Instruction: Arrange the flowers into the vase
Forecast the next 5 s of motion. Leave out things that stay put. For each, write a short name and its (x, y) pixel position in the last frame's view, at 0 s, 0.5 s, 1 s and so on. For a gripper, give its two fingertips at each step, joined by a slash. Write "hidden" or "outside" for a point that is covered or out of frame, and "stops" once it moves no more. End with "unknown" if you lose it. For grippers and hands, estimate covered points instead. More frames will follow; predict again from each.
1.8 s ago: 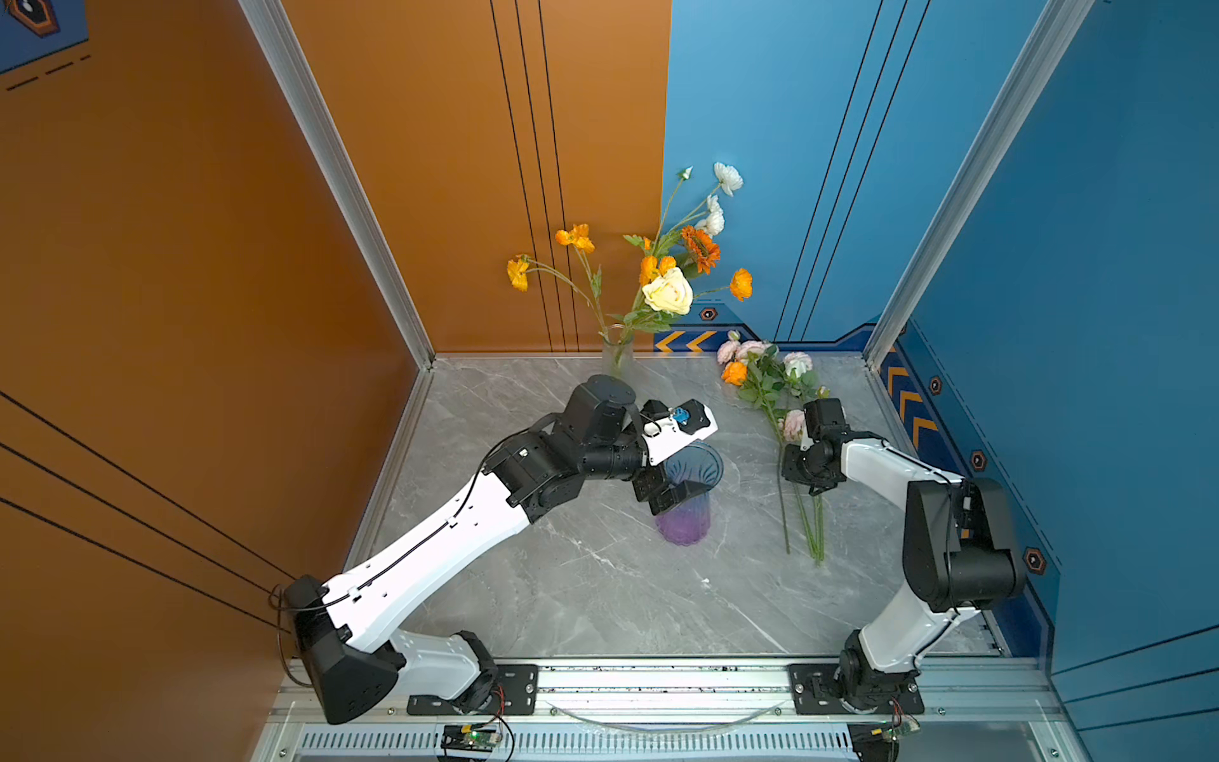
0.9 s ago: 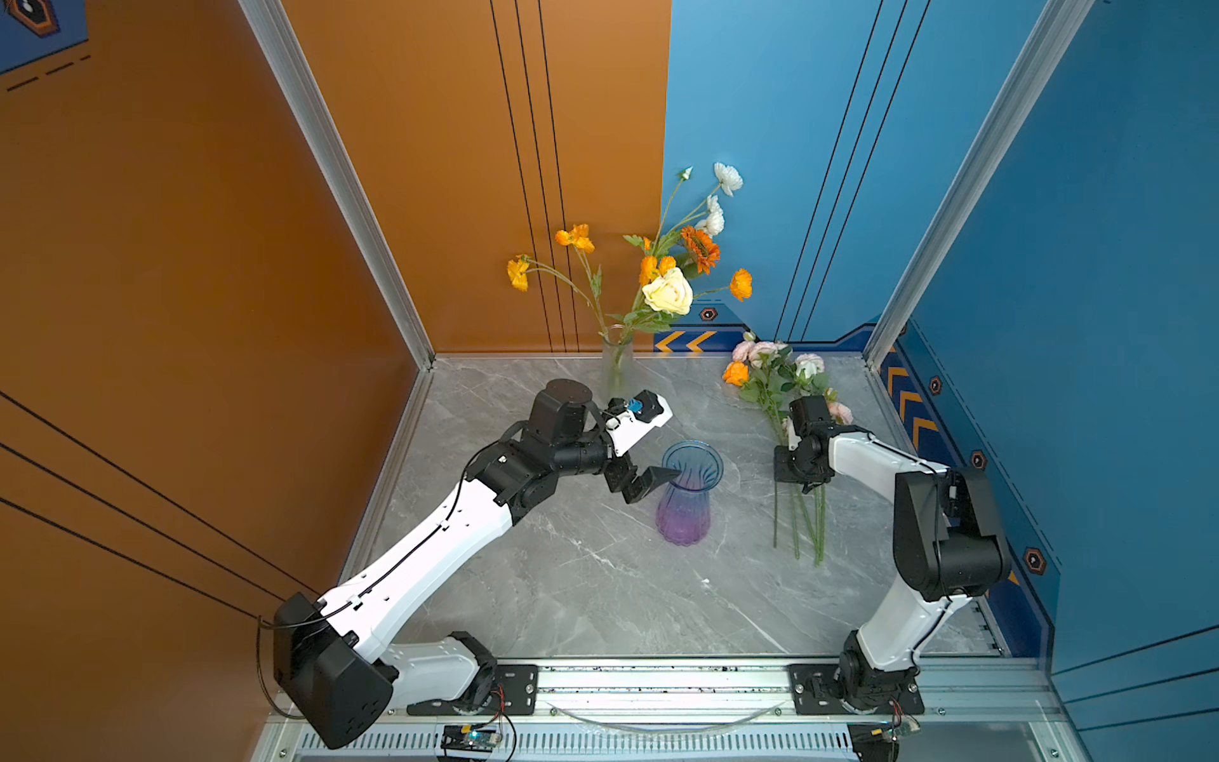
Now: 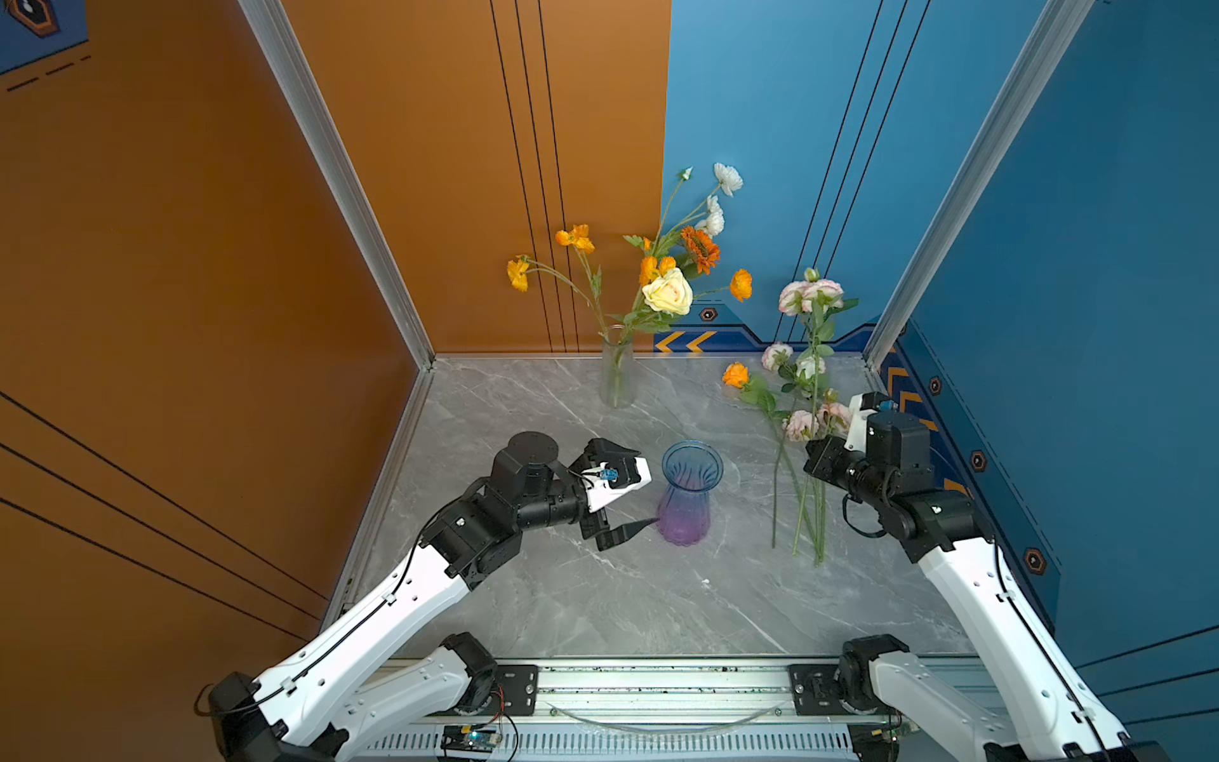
long-stemmed pink flower with leaves: (813, 358) (778, 338) (750, 372) (733, 411) (731, 413) (731, 411) (735, 407) (765, 356) (826, 271) (879, 193) (823, 220)
robot's left gripper: (638, 455)/(656, 517) (618, 438)/(639, 499) (631, 450)/(648, 510) (632, 453)/(649, 511) (632, 455)/(649, 511) (632, 455)/(649, 510) (631, 454)/(649, 509) (625, 435)/(645, 487) (629, 423)/(649, 476) (637, 430)/(654, 486) (660, 444)/(673, 503)
robot's right gripper: (809, 446)/(810, 446) (814, 442)/(816, 442) (842, 423)/(844, 423) (757, 487)/(797, 493) (735, 483)/(767, 486) (736, 494)/(756, 493) (744, 493)/(746, 493) (760, 447)/(763, 447) (795, 404)/(797, 405) (787, 324)/(789, 324) (712, 360)/(714, 360)

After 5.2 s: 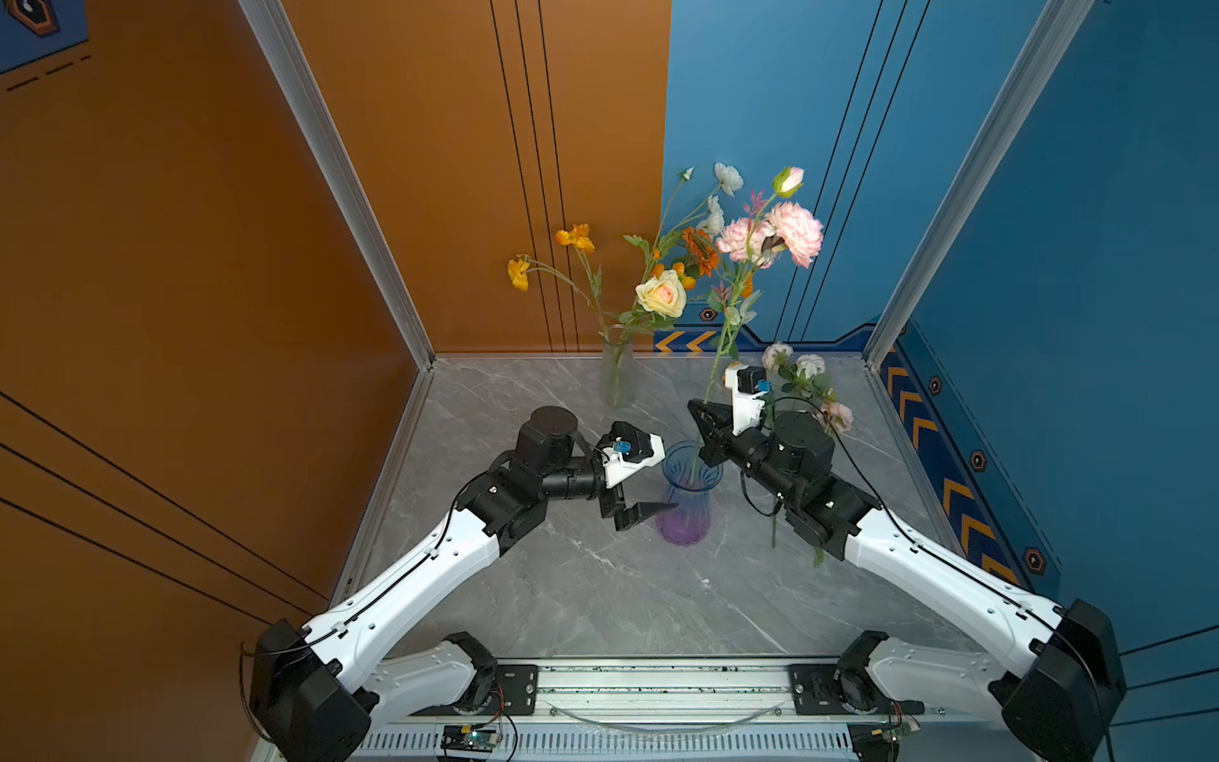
long-stemmed pink flower with leaves: (752, 274) (742, 317) (749, 335) (745, 323) (726, 316) stops
white rose: (779, 457) (779, 457) (779, 457) (779, 457) (779, 457) (779, 457) (779, 457) (779, 457) (777, 456) (777, 454) (802, 411)
robot's left gripper: (662, 444)/(675, 504) (662, 444)/(675, 504) (663, 444)/(676, 505) (665, 446)/(677, 506) (685, 462)/(698, 525) stops
robot's right gripper: (690, 404)/(692, 403) (682, 440)/(686, 438) (670, 454)/(702, 439) (697, 468)/(742, 447) (782, 465)/(812, 471) (781, 460)/(801, 470) (774, 441)/(789, 448) (774, 438)/(786, 443) (775, 438)/(784, 442) (775, 439)/(776, 440) (786, 425)/(787, 425)

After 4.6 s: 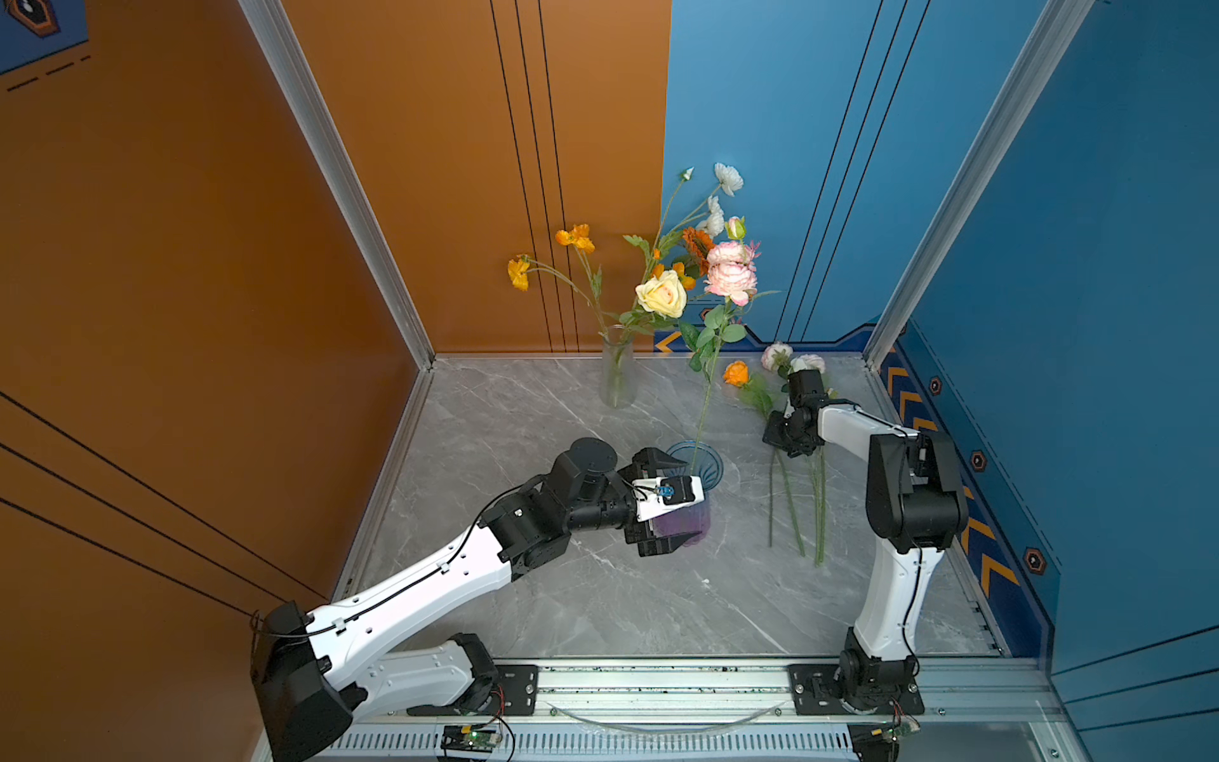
white rose: (777, 453) (808, 400) (829, 343) (792, 281) (689, 294) (658, 352) (657, 371) (633, 384) (620, 387) stops
robot's left gripper: (687, 467)/(699, 531) (681, 461)/(692, 525) (623, 423)/(644, 479) (642, 441)/(652, 498) (641, 444)/(649, 503) (640, 443)/(649, 502) (640, 443)/(649, 502) (641, 444)/(650, 503) (672, 470)/(678, 533) (702, 474)/(721, 534) (704, 474)/(723, 534)
robot's right gripper: (774, 440)/(776, 440) (789, 428)/(791, 429) (794, 394)/(796, 394) (739, 357)/(742, 355) (659, 384)/(661, 382) (654, 429)/(656, 427) (664, 439)/(671, 434) (677, 436)/(702, 419) (783, 417)/(815, 423) (772, 450)/(797, 455) (767, 446)/(787, 449)

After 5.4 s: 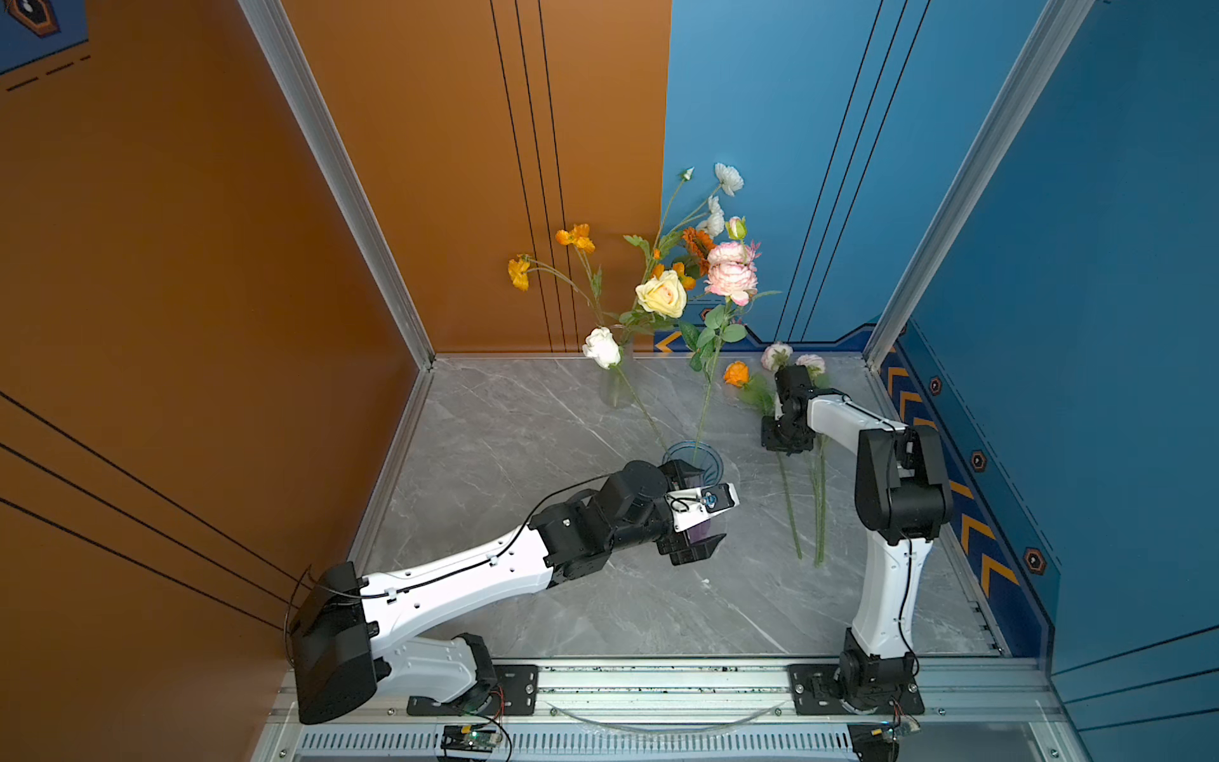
orange rose: (760, 415) (767, 411) (791, 377) (855, 301) (867, 267) (804, 323) (794, 356) (766, 369) (748, 379) (750, 382) (762, 381)
robot's left gripper: (704, 474)/(723, 534) (703, 473)/(721, 532) (674, 457)/(690, 520) (650, 444)/(666, 505) (651, 447)/(666, 507) (651, 449)/(666, 510) (656, 455)/(670, 515) (659, 457)/(672, 518) (659, 457)/(672, 518) (660, 458)/(673, 519) (671, 469)/(681, 532)
robot's right gripper: (769, 445)/(781, 447) (770, 450)/(771, 450) (782, 443)/(784, 443) (816, 376)/(818, 376) (802, 347)/(804, 348) (754, 396)/(756, 397) (746, 421)/(748, 422) (724, 438)/(726, 439) (716, 441)/(729, 444) (717, 439)/(750, 446) (718, 454)/(771, 457)

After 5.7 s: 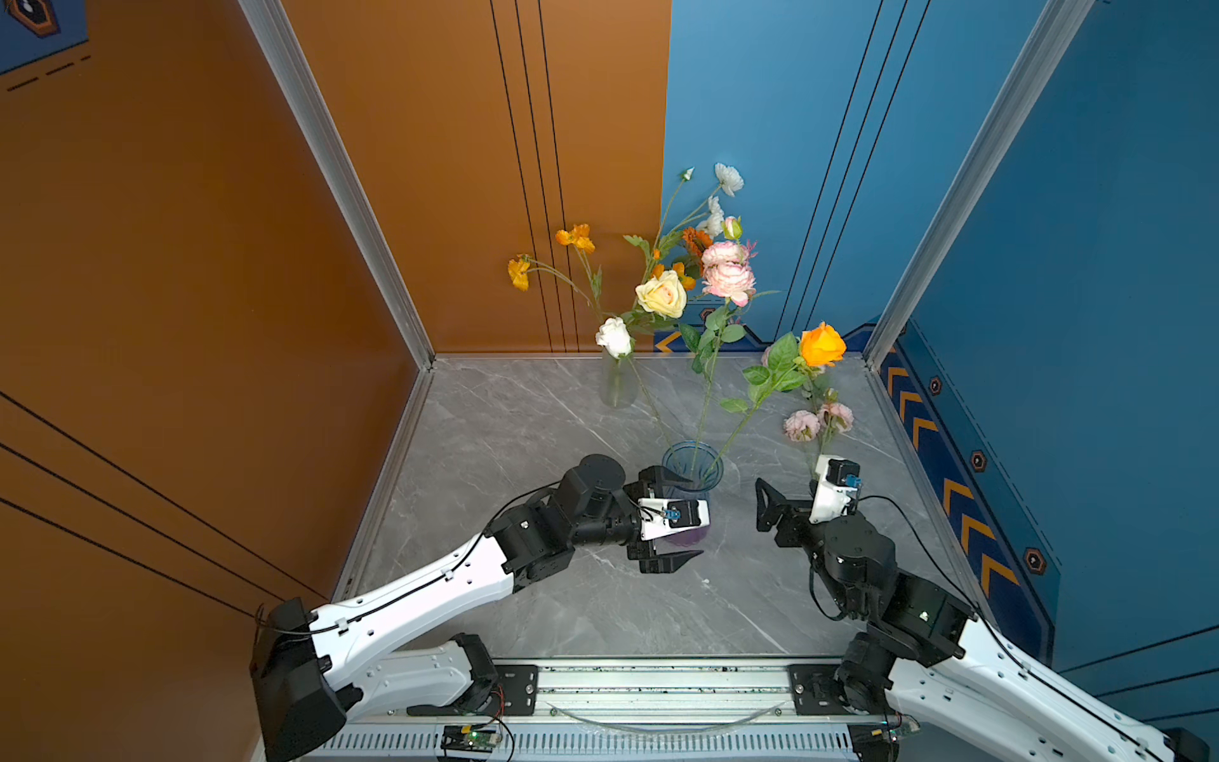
forked pink flower sprig: (819, 444) (819, 444) (819, 444) (819, 444) (818, 446) (816, 445) (813, 444) (816, 435) (826, 411) (826, 369) (818, 313)
robot's left gripper: (692, 485)/(700, 550) (716, 508)/(721, 574) (715, 501)/(723, 566) (713, 499)/(722, 564) (713, 499)/(720, 564) (712, 498)/(719, 564) (709, 498)/(716, 564) (709, 498)/(715, 564) (682, 470)/(694, 534) (655, 443)/(673, 507) (658, 447)/(674, 510)
robot's right gripper: (758, 482)/(809, 484) (831, 475)/(853, 489) (810, 458)/(824, 466) (809, 485)/(825, 491) (807, 488)/(822, 493) (803, 489)/(818, 492) (806, 491)/(821, 495) (802, 488)/(804, 488) (803, 459)/(804, 460) (838, 435)/(840, 436) (861, 397)/(863, 397)

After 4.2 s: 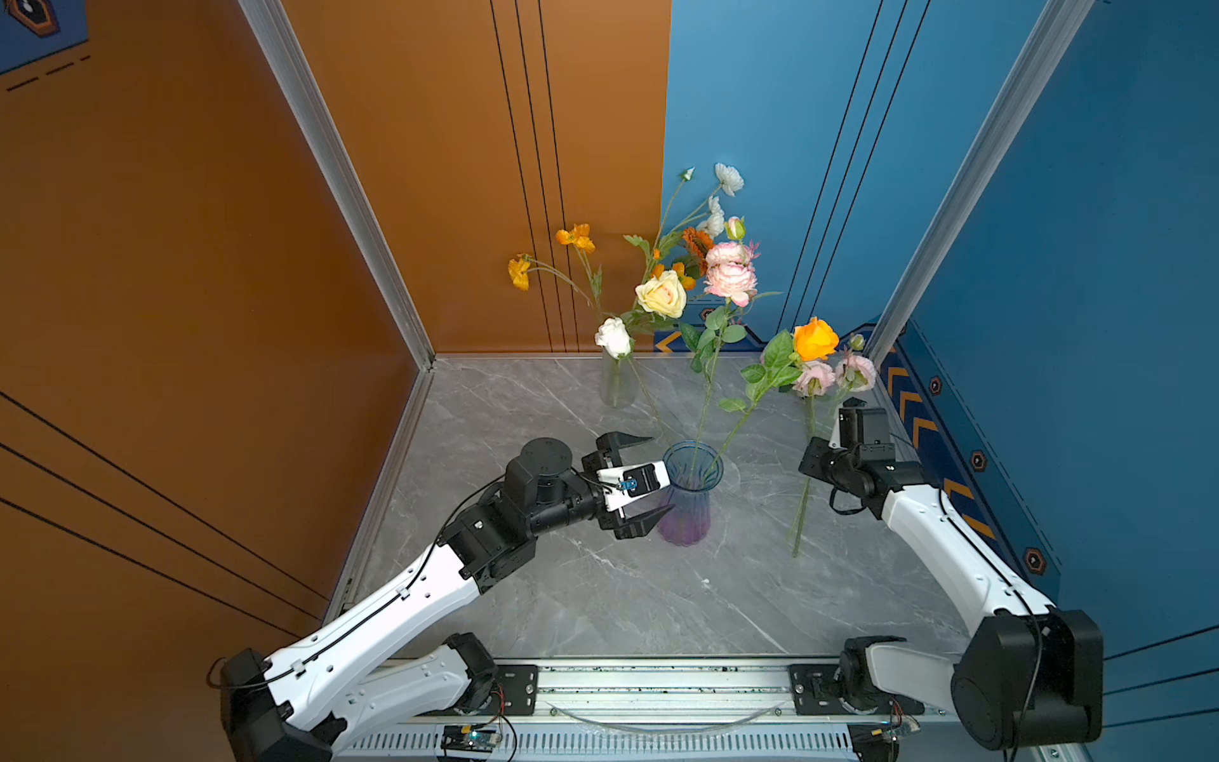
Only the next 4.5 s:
forked pink flower sprig: (831, 402) (823, 347) (815, 291) (682, 332) (647, 335) (658, 327) (656, 375) (665, 394) (656, 423) (649, 446)
robot's left gripper: (654, 442)/(672, 505) (656, 445)/(673, 508) (661, 453)/(676, 516) (659, 460)/(672, 523) (652, 464)/(665, 531) (656, 467)/(667, 533) (657, 468)/(668, 534) (659, 470)/(669, 536) (670, 483)/(677, 551) (693, 511)/(694, 578)
robot's right gripper: (812, 456)/(814, 457) (858, 413)/(859, 413) (807, 380)/(809, 379) (674, 418)/(675, 416) (676, 414)/(678, 413) (679, 403)/(681, 402) (691, 437)/(693, 436) (692, 445)/(697, 441) (693, 452)/(702, 446) (749, 426)/(791, 421)

